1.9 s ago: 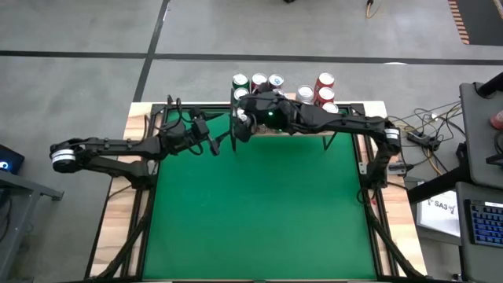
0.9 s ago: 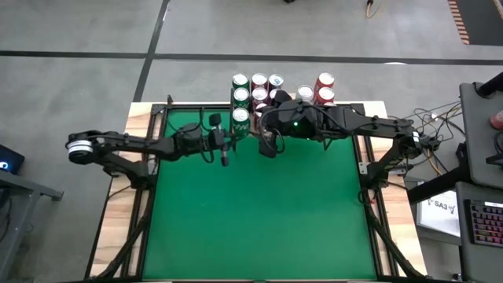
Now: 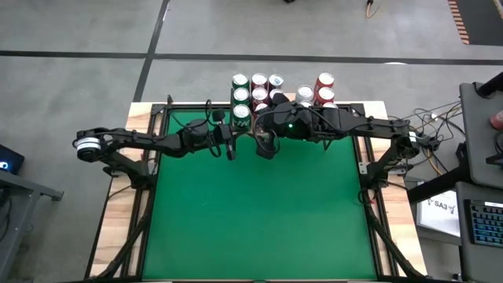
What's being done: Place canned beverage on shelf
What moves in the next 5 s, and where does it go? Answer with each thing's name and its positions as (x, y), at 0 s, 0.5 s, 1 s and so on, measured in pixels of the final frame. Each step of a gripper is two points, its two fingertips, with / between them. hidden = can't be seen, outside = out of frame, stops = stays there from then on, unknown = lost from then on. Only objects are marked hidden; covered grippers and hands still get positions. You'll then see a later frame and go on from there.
robot's left gripper: (248, 130)/(248, 130) (242, 130)/(242, 130) (221, 131)/(221, 131) (212, 129)/(212, 129) stops
robot's right gripper: (249, 133)/(255, 114) (248, 133)/(255, 115) (255, 114)/(256, 113) (258, 108)/(258, 108) (260, 111)/(260, 111) (259, 112)/(259, 112) (257, 114)/(257, 114) (257, 111)/(257, 111) (255, 111)/(255, 111) (270, 117)/(270, 117) (269, 119)/(269, 119)

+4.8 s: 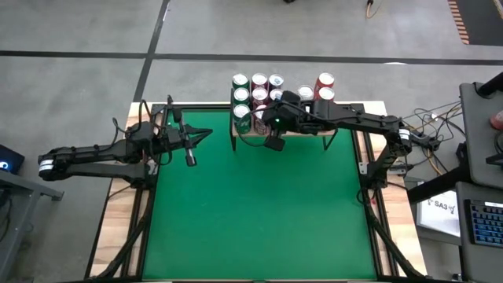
robot's right gripper: (271, 119)/(271, 119) (267, 117)/(268, 117) (267, 120)/(267, 120) (267, 121)/(267, 121) (285, 114)/(285, 114) (298, 84)/(298, 84) (296, 84)/(296, 84) (296, 89)/(296, 89) (295, 94)/(295, 94) (295, 104)/(295, 104) (296, 109)/(296, 109)

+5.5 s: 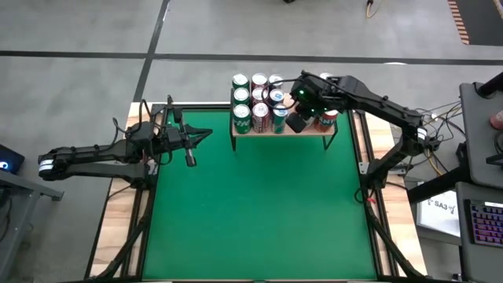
robot's left gripper: (212, 130)/(212, 130) (212, 130)/(212, 130) (205, 138)/(205, 138) (191, 151)/(191, 151) (191, 156)/(191, 156) (195, 159)/(195, 159) (199, 161)/(199, 161) stops
robot's right gripper: (297, 111)/(297, 111) (281, 119)/(281, 119) (286, 136)/(286, 136) (301, 145)/(301, 145) (307, 150)/(307, 150) (320, 150)/(320, 150) (327, 155)/(327, 155) (321, 160)/(321, 160) (316, 161)/(316, 161) (316, 157)/(316, 157) (316, 157)/(316, 157)

